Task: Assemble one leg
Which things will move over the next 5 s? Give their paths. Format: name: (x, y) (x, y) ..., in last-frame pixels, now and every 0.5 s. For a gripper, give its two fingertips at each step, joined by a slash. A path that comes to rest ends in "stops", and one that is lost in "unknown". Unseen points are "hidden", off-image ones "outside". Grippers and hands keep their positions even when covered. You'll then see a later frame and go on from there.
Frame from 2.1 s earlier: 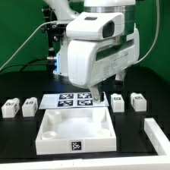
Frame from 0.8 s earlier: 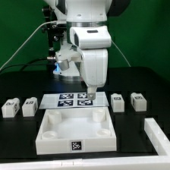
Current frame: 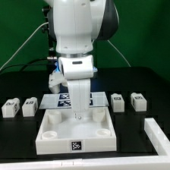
white square tabletop: (76, 130) (76, 130) (78, 130) (81, 132) (94, 138) (111, 143) (114, 143) (117, 143) stops
gripper: (79, 118)/(77, 107) (78, 117)/(77, 112) (78, 115)/(77, 114) (78, 115)/(77, 114) (92, 123)/(91, 122) (107, 126)/(107, 124) (111, 125)/(111, 124) (112, 130)/(109, 121) (112, 133)/(108, 119) (112, 133)/(108, 119) (109, 119)/(111, 106)

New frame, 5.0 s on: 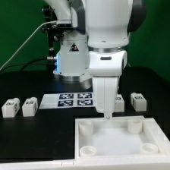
white table leg with tags: (138, 102) (138, 102) (138, 102) (138, 102) (138, 102) (138, 102) (139, 102) (139, 102) (140, 102) (139, 97) (136, 89)
gripper: (109, 119)/(111, 106) (129, 105)/(147, 97) (132, 103)/(156, 98) (135, 97)/(159, 93) (134, 98)/(157, 95) (134, 100)/(157, 97) (131, 102)/(152, 99) (135, 101)/(149, 100) (137, 101)/(146, 100) (137, 100)/(146, 99) (132, 83)/(144, 81)

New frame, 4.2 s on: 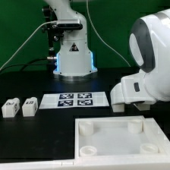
white table leg with tags: (141, 101) (138, 94) (135, 86) (134, 82) (137, 91) (141, 102) (145, 113) (149, 122) (149, 128) (149, 132) (149, 133)
gripper: (137, 101)/(146, 100) (136, 94)/(146, 92) (127, 78)/(139, 75) (125, 79)/(139, 76) (127, 84)/(142, 81) (131, 91)/(145, 88) (141, 103)/(156, 100) (139, 116)/(154, 113) (141, 122)/(156, 119) (140, 127)/(155, 124) (137, 128)/(159, 125)

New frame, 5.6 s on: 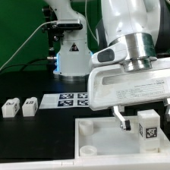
gripper: (131, 129)/(165, 124) (132, 120)/(166, 114) (132, 112)/(167, 105) (131, 118)/(167, 111) (133, 124)/(168, 116) (142, 121)/(159, 120) (144, 120)/(157, 124) (145, 118)/(155, 126) (136, 117)/(166, 126) (135, 123)/outside (141, 127)/outside

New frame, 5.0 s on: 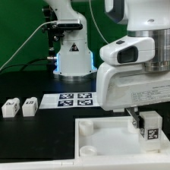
gripper: (141, 127)/outside (144, 125)/(162, 126) (143, 125)/(154, 130) (146, 123)/(152, 132) (142, 122)/outside (136, 127)/outside (138, 128)/(165, 125) (140, 127)/(156, 129) (144, 124)/(151, 131) (146, 123)/(151, 132) (141, 124)/outside

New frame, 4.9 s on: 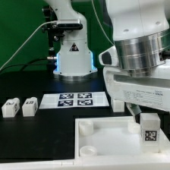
white square tabletop: (117, 143) (117, 143) (117, 143) (117, 143) (117, 143) (117, 143) (117, 143) (117, 143) (117, 143) (110, 140) (109, 140)
white table leg with tags: (150, 134) (150, 134) (150, 134) (150, 134) (150, 134) (150, 134) (150, 134) (150, 135) (150, 135) (140, 134) (139, 134)
gripper: (143, 123)/outside (137, 127)/outside (140, 127)/outside (143, 125)/(160, 127) (146, 123)/(153, 130) (148, 122)/(152, 132) (139, 124)/(167, 133) (135, 127)/outside (142, 128)/(160, 127) (132, 126)/(149, 129) (132, 126)/(148, 129)

